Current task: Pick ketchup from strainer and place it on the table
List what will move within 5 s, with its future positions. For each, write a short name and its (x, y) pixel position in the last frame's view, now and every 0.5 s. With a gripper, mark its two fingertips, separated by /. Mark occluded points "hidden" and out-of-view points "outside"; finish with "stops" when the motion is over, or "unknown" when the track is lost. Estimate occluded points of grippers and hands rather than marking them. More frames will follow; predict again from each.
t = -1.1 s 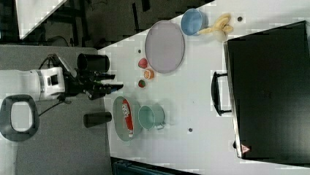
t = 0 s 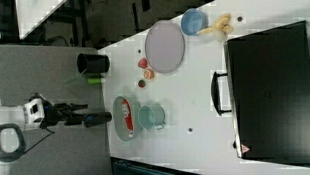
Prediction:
red ketchup bottle: (127, 116) (127, 116) (127, 116) (127, 116) (123, 117) (118, 119) (113, 120) (105, 111) (97, 100) (125, 90) (159, 80)
black robot gripper: (93, 118)/(88, 106) (97, 121)/(93, 115) (106, 122)/(103, 121) (127, 122)/(125, 120) (127, 123)/(125, 121) (122, 124)/(120, 122) (117, 126)/(115, 123) (110, 117)/(108, 115) (103, 105)/(101, 104) (131, 96)/(128, 95) (165, 89)/(162, 87)

